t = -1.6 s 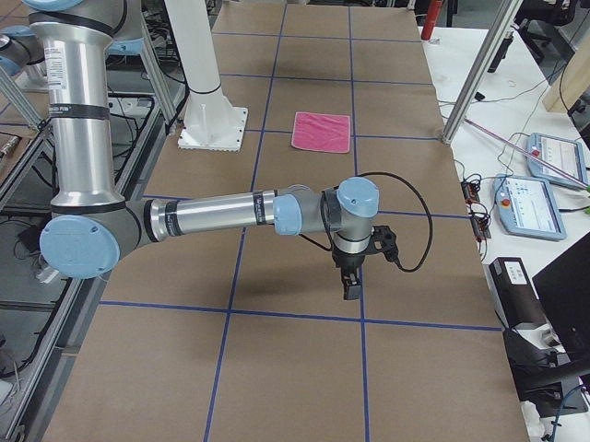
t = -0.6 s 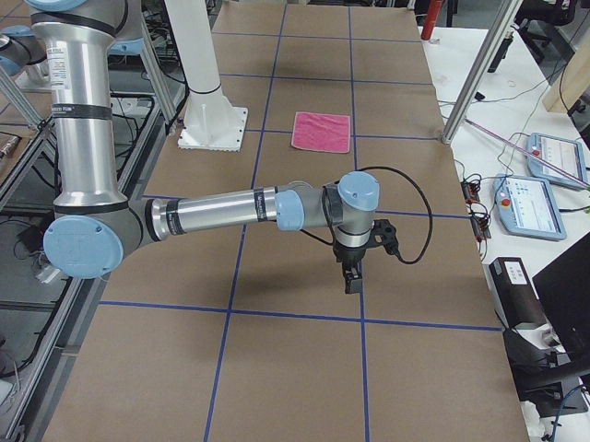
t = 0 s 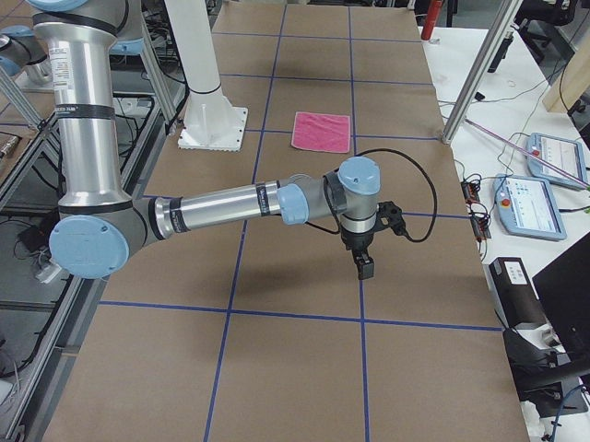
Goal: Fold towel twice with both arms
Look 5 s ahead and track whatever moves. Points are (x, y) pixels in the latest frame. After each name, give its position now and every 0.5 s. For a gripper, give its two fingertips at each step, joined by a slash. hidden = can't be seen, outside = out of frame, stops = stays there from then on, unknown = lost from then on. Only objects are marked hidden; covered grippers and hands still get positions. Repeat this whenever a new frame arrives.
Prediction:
robot's left gripper: outside outside outside (354, 8)/(350, 14) (351, 32)/(351, 36) (345, 59)/(346, 63) (336, 75)/(339, 81) (332, 82)/(334, 87) stops
robot's right gripper: (350, 250)/(362, 277) (354, 247)/(367, 273) (361, 223)/(370, 248) (356, 184)/(359, 209) (345, 151)/(342, 174) (333, 132)/(327, 154) (319, 121)/(311, 141) (308, 121)/(297, 137) (302, 133)/(292, 146) (297, 136)/(289, 147) (296, 139)/(289, 148)

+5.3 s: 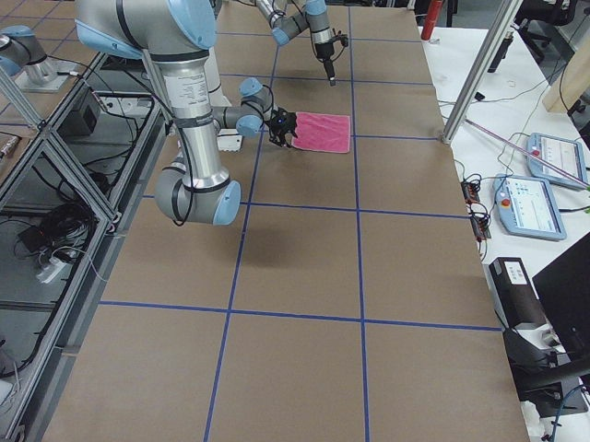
robot's left gripper: (331, 81)/(333, 86) (331, 81)/(333, 86) (331, 81)/(333, 86) (331, 81)/(333, 86) (327, 84)/(332, 88) (318, 92)/(328, 94) (309, 99)/(319, 100) (299, 106)/(307, 109) (295, 110)/(301, 112) stops
robot's right gripper: (296, 138)/(289, 147) (295, 141)/(292, 145) (295, 142)/(293, 145) (296, 142)/(296, 142) (303, 136)/(303, 136) stops

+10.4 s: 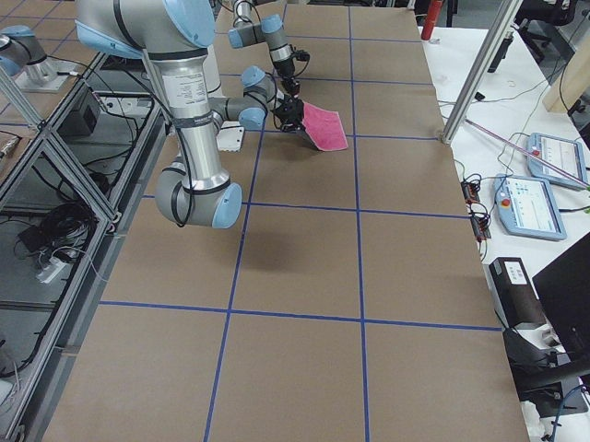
robot's left gripper: (297, 104)/(297, 104) (296, 98)/(297, 98) (307, 92)/(307, 92) (314, 90)/(314, 90) (322, 94)/(322, 94) (328, 96)/(328, 96) (328, 99)/(329, 99) (318, 99)/(318, 99) (304, 102)/(305, 102) (296, 102)/(296, 102) (293, 103)/(293, 103)
robot's right gripper: (304, 129)/(304, 130) (297, 120)/(297, 120) (304, 116)/(304, 117) (321, 116)/(321, 116) (331, 117)/(330, 117) (336, 119)/(336, 119) (337, 123)/(337, 123) (324, 120)/(324, 120) (307, 121)/(307, 121) (301, 125)/(301, 125) (300, 130)/(300, 130)

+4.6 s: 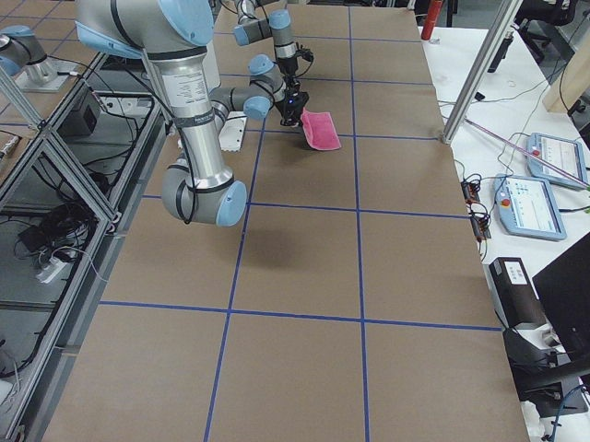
robot's left gripper: (296, 102)/(296, 102) (293, 103)/(293, 103) (292, 104)/(292, 104) (295, 104)/(295, 104) (302, 104)/(303, 104) (307, 103)/(307, 104) (311, 104)/(311, 104) (316, 104)/(316, 104) (319, 107)/(319, 107) (321, 104)/(324, 108) (322, 97)/(329, 105)
robot's right gripper: (301, 125)/(301, 126) (300, 130)/(300, 130) (301, 130)/(301, 130) (309, 133)/(309, 133) (314, 132)/(314, 133) (318, 132)/(318, 132) (320, 134)/(320, 134) (323, 135)/(323, 135) (325, 135)/(325, 135) (329, 134)/(327, 136) (338, 126)/(332, 137)

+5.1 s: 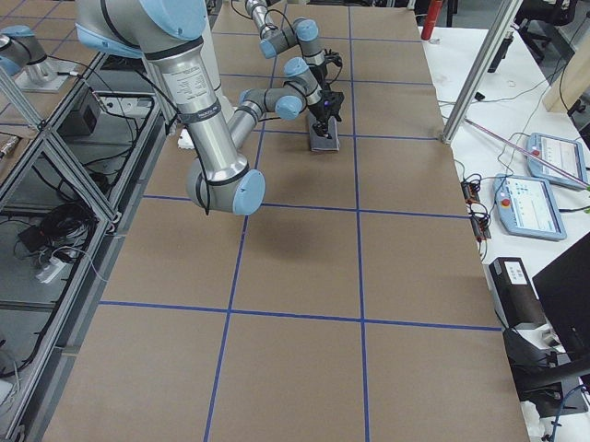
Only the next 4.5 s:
robot's left gripper: (322, 96)/(329, 105) (320, 95)/(326, 104) (313, 89)/(317, 98) (311, 92)/(315, 101) (315, 104)/(319, 110) (314, 106)/(318, 111) (310, 109)/(315, 112) stops
robot's right gripper: (339, 123)/(331, 138) (341, 123)/(334, 140) (344, 132)/(340, 150) (344, 132)/(341, 150) (351, 132)/(350, 151) stops

